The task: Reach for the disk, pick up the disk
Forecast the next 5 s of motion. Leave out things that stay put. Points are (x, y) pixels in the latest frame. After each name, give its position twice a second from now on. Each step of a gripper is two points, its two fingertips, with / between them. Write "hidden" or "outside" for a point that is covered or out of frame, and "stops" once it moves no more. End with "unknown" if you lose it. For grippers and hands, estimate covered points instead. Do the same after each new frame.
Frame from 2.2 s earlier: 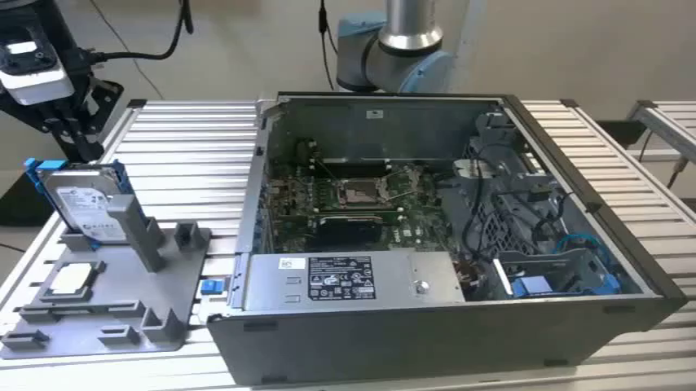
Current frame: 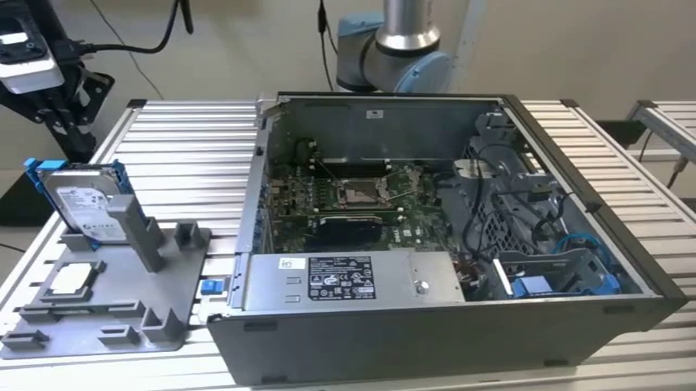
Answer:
gripper: (93, 159)/(93, 159) (75, 159)/(75, 159) (59, 160)/(59, 160) (51, 161)/(51, 161) stops

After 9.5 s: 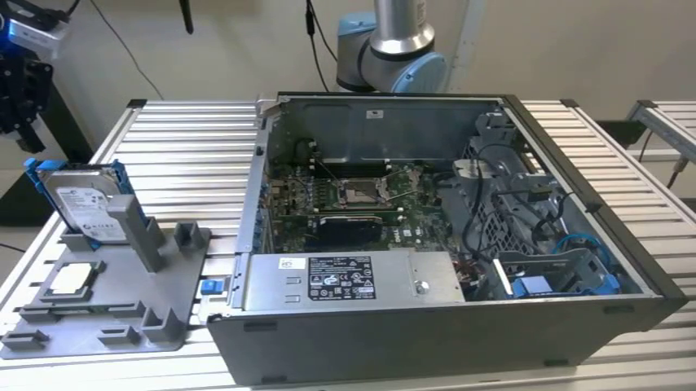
gripper: (41, 163)/(41, 163) (41, 163)/(41, 163) (40, 164)/(40, 164) (40, 164)/(40, 164) (40, 164)/(40, 164) (43, 164)/(43, 164) (44, 164)/(44, 164) (49, 156)/(36, 168) (60, 136)/(15, 179) stops

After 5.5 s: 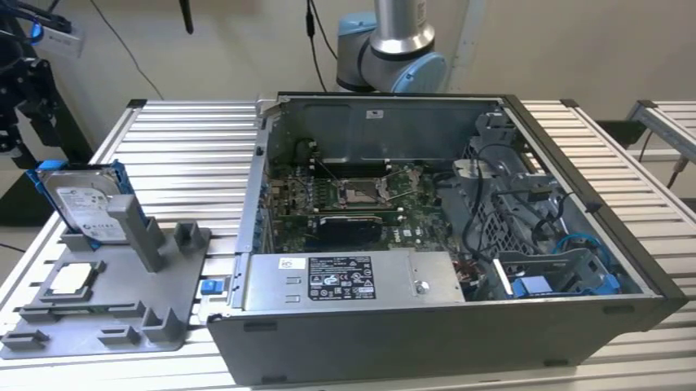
gripper: (63, 143)/(23, 185) (67, 148)/(29, 190) (71, 153)/(36, 196) (73, 158)/(41, 201) (76, 163)/(45, 206) (79, 167)/(49, 210) (80, 170)/(51, 213) (80, 170)/(51, 213) (82, 172)/(53, 215) (83, 174)/(55, 217) (86, 178)/(58, 222)

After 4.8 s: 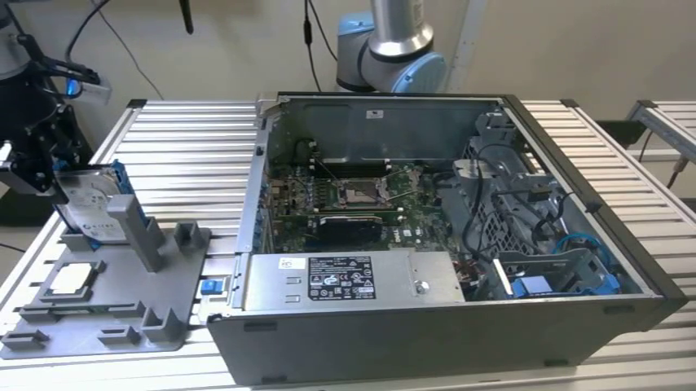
gripper: (85, 177)/(57, 220) (88, 181)/(60, 224) (90, 185)/(64, 228) (93, 187)/(68, 230) (94, 187)/(69, 231) (87, 214)/(87, 214) stops

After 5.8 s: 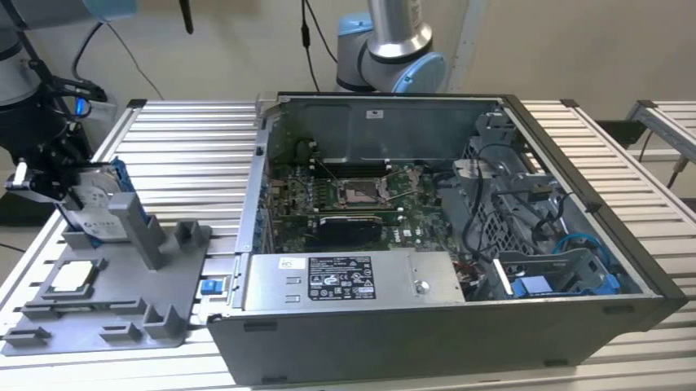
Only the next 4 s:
gripper: (86, 213)/(86, 213) (86, 213)/(86, 213) (86, 213)/(86, 213) (86, 213)/(86, 213) (86, 213)/(86, 213) (86, 212)/(86, 212) (84, 209)/(84, 209) (81, 206)/(81, 206) (78, 201)/(78, 201)

